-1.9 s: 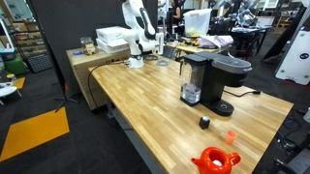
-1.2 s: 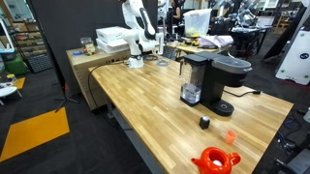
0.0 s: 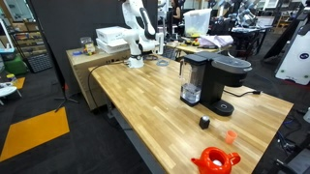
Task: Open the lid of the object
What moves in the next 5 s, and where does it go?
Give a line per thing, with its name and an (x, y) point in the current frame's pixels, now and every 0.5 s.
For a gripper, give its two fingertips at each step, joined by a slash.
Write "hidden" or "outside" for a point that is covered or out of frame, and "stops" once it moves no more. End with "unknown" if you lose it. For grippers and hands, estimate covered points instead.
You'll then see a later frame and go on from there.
black robot gripper: outside outside (292, 24)/(283, 14) (284, 25)/(274, 12) (276, 27)/(266, 10) (272, 28)/(261, 9) (268, 28)/(255, 9) (257, 30)/(244, 12) (253, 31)/(241, 13) stops

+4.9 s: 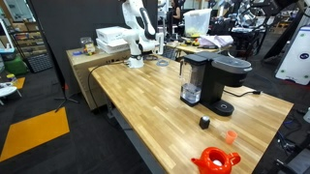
black robot gripper: (252, 30)/(240, 13) (253, 29)/(243, 15) (253, 28)/(245, 17) (253, 27)/(249, 20) (257, 30)/(255, 28) (260, 41)/(259, 39) (262, 49)/(261, 47) (262, 55)/(261, 53) (261, 63)/(260, 61) (259, 65)/(258, 63) (258, 68)/(257, 66)

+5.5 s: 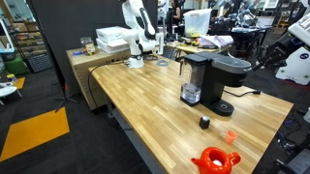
black robot gripper: (254, 71)/(253, 69) (254, 71)/(253, 69) (254, 70)/(253, 68) (255, 70)/(254, 68) (255, 71)/(254, 69) (255, 72)/(254, 70) (255, 74)/(254, 72) (250, 74)/(249, 72) (248, 74)/(247, 72) (248, 72)/(247, 70) (248, 71)/(247, 69)

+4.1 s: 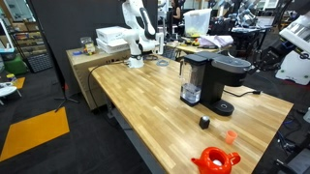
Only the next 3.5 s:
coffee maker lid with silver handle: (232, 64) (232, 63) (232, 63) (232, 62) (231, 58) (224, 50) stops
black robot gripper: (248, 73)/(247, 72) (248, 72)/(247, 70) (248, 71)/(247, 69) (249, 68)/(248, 66) (248, 57)/(248, 55) (245, 49)/(244, 47) (252, 41)/(249, 38) (260, 33)/(255, 28)

